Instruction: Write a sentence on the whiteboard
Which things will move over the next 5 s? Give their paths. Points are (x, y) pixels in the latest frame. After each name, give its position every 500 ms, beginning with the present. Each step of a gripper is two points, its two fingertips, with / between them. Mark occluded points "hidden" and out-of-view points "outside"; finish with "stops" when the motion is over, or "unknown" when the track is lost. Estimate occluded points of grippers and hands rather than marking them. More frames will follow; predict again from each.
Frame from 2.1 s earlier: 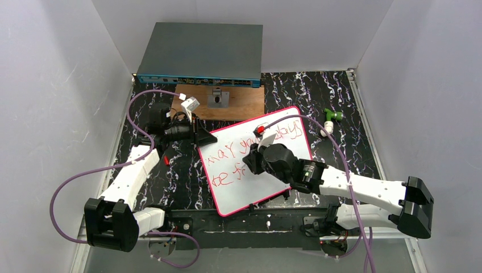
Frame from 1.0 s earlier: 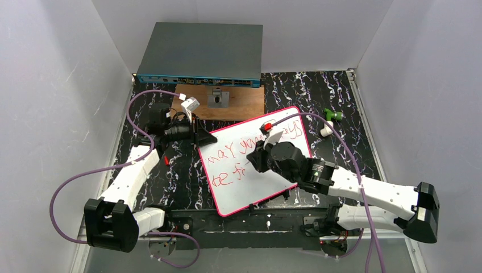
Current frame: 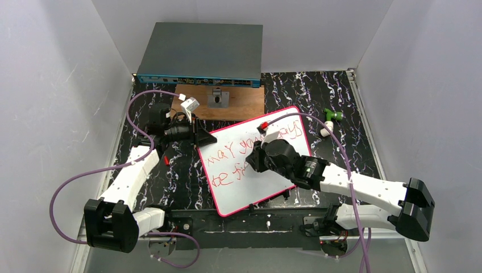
red marker: (251, 162) (252, 161) (252, 160) (254, 157) (253, 156) (258, 166) (264, 167) (271, 165) (277, 163) stops
robot's right gripper: (247, 157)/(249, 157) (250, 165)/(252, 165) (249, 153)/(250, 153) (253, 149)/(255, 148) (250, 149)/(252, 148) (250, 151)/(251, 150) (256, 164)/(257, 163) (256, 155)/(257, 155) (261, 148)/(263, 147) (276, 153)/(278, 153) (275, 153)/(276, 153)

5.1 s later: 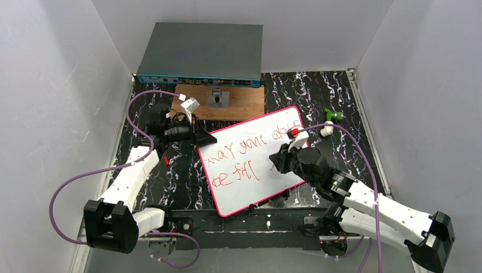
red marker: (276, 164) (270, 163) (264, 161) (262, 160) (265, 159) (266, 158) (264, 156) (267, 158) (275, 161) (274, 157) (271, 155)
robot's right gripper: (271, 155)/(272, 154) (266, 154)/(267, 154) (258, 152)/(260, 152) (257, 151)/(259, 151) (262, 151)/(263, 150) (264, 149)/(266, 149) (259, 148)/(260, 147) (263, 153)/(264, 152) (270, 152)/(272, 151) (270, 147)/(271, 147) (266, 147)/(267, 147)

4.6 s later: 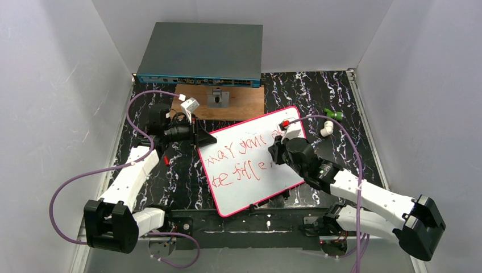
red marker: (273, 155) (270, 155) (273, 154) (274, 152) (277, 154) (287, 156) (295, 155) (297, 155) (295, 152) stops
robot's right gripper: (270, 147)/(271, 147) (266, 148)/(267, 147) (270, 150)/(271, 150) (270, 138)/(271, 138) (270, 140)/(272, 139) (273, 146)/(274, 146) (287, 143)/(288, 143) (293, 143)/(294, 143) (295, 140)/(297, 140) (289, 140)/(291, 139) (288, 139)/(289, 139)

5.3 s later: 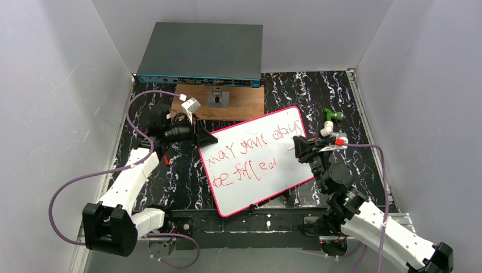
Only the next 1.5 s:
red marker: (297, 148) (311, 192) hidden hidden
robot's right gripper: (295, 135)/(299, 135) (305, 130)/(321, 139) (302, 135)/(320, 144) (303, 139)/(321, 148)

